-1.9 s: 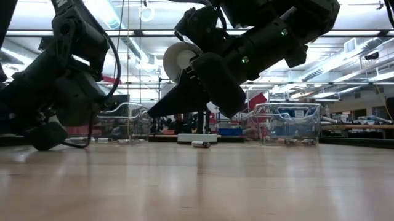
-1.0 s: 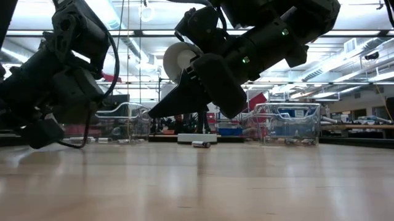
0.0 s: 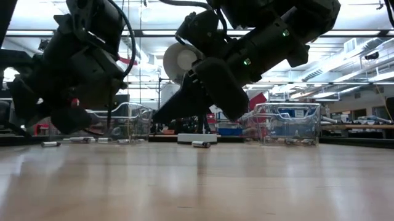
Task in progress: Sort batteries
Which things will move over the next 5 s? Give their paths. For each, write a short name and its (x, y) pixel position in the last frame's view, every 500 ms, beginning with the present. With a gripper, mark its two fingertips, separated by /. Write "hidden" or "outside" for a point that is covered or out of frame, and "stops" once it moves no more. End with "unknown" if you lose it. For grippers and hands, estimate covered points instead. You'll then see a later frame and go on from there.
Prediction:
silver and black battery: (51, 144) (62, 144) (67, 144) (67, 144) (67, 144) (67, 144) (66, 144) (65, 145) (61, 145) (68, 146) (70, 146)
robot's left gripper: (19, 119)/(25, 124) (55, 134)/(61, 138) (67, 136)/(77, 144) (68, 139)/(77, 146) (62, 139)/(67, 148) (61, 144)/(64, 152) (56, 145)/(59, 153) (56, 148)/(58, 152) (55, 145)/(56, 146) (67, 140)/(67, 140) (73, 128)/(74, 129)
robot's right gripper: (154, 117)/(154, 117) (181, 90)/(181, 90) (189, 65)/(189, 65) (190, 66)/(190, 66) (190, 67)/(190, 67) (189, 70)/(189, 70) (189, 71)/(189, 71) (188, 70)/(188, 70) (192, 75)/(192, 75) (207, 74)/(207, 74) (218, 44)/(218, 44)

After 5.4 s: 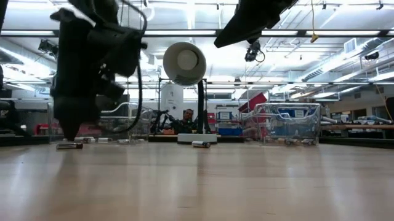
silver and black battery: (70, 146) (70, 146) (64, 145) (38, 144) (2, 146) hidden hidden hidden hidden hidden hidden
robot's left gripper: (70, 131)/(71, 137) (65, 150)/(64, 157) (68, 147)/(68, 148) (76, 126)/(76, 126) (22, 101)/(22, 101) outside outside outside outside outside outside
robot's right gripper: (218, 44)/(218, 44) (219, 43)/(219, 43) (220, 44)/(220, 44) (219, 43)/(219, 43) (219, 48)/(219, 48) (218, 64)/(218, 64) (212, 34)/(212, 34) (210, 29)/(210, 29) stops

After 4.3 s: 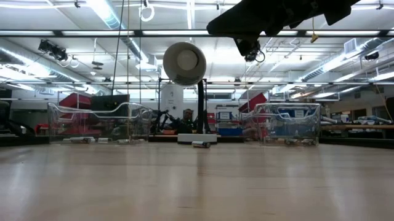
silver and black battery: hidden hidden hidden (72, 37) (101, 44) (98, 72) (96, 100) (94, 120) (95, 128) (96, 136) (96, 140)
robot's left gripper: outside outside outside (86, 33)/(87, 33) (106, 43)/(107, 43) (108, 70)/(108, 70) (95, 96)/(95, 96) (95, 117)/(95, 117) (97, 118)/(98, 119) (99, 117)/(100, 118) (99, 112)/(103, 116)

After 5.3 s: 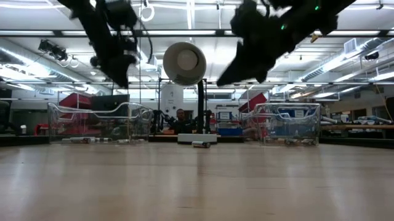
silver and black battery: (201, 144) (201, 144) (201, 144) (201, 144) (201, 144) (194, 139) (172, 100) (149, 46) (150, 47) (150, 51) (134, 60)
robot's left gripper: (119, 90)/(124, 92) (139, 51)/(142, 48) (134, 51)/(139, 49) (134, 49)/(139, 47) (135, 49)/(140, 48) (145, 68)/(149, 67) (144, 73)/(142, 73) (152, 57)/(148, 54) (155, 46)/(153, 42) (152, 48)/(151, 47) (125, 46)/(125, 46)
robot's right gripper: (215, 78)/(215, 78) (209, 76)/(209, 76) (196, 88)/(196, 88) (196, 132)/(199, 129) (199, 148)/(203, 145) (198, 158)/(199, 157) (176, 107)/(176, 107) (154, 52)/(154, 52) (152, 48)/(153, 48) (152, 51)/(157, 55) (176, 45)/(179, 49)

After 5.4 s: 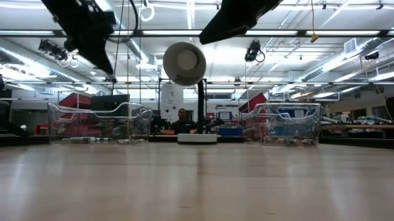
silver and black battery: (113, 77) (101, 94) (97, 108) (103, 113) (110, 117) (116, 127) (123, 137) (125, 140) stops
robot's left gripper: (110, 70)/(111, 70) (99, 88)/(99, 88) (96, 102)/(96, 103) (104, 107)/(104, 108) (105, 106)/(107, 107) (106, 105)/(108, 105) (143, 33)/(144, 32) outside outside (100, 5)/(99, 3) outside
robot's right gripper: (201, 37)/(202, 40) (204, 50)/(206, 53) (202, 51)/(204, 54) (202, 51)/(204, 54) (202, 51)/(204, 54) (202, 51)/(204, 54) (207, 16)/(208, 18) outside outside outside outside

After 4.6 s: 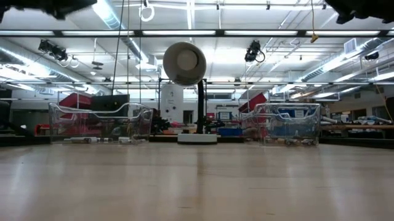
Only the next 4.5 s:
robot's left gripper: (99, 6)/(99, 5) outside (76, 25)/(75, 24) (79, 37)/(78, 36) stops
robot's right gripper: outside outside (338, 5)/(335, 6) (335, 11)/(335, 11) stops

